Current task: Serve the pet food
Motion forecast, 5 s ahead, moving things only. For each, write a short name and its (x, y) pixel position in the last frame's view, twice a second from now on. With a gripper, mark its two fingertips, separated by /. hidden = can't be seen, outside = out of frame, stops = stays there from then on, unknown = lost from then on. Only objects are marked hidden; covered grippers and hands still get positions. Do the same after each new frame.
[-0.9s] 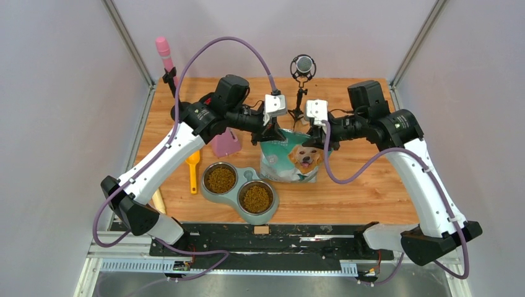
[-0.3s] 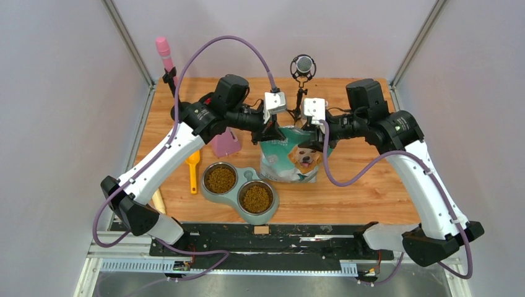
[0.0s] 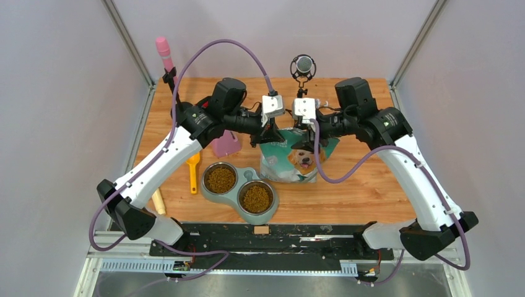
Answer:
robot's left gripper: (285, 141)/(285, 141) (285, 141)/(285, 141) (282, 141)/(282, 141) (279, 134)/(280, 139) (278, 136)/(278, 136) (275, 132)/(276, 138) (271, 135)/(271, 135) (271, 136)/(271, 136) (270, 113)/(276, 141) (233, 71)/(257, 93) (152, 96)/(179, 88)
robot's right gripper: (291, 146)/(291, 132) (287, 140)/(287, 135) (281, 136)/(281, 135) (282, 135)/(282, 134) (282, 135)/(282, 134) (280, 135)/(280, 131) (276, 135)/(276, 130) (274, 132)/(274, 131) (278, 138)/(284, 107) (322, 79)/(352, 61) (402, 81)/(420, 98)

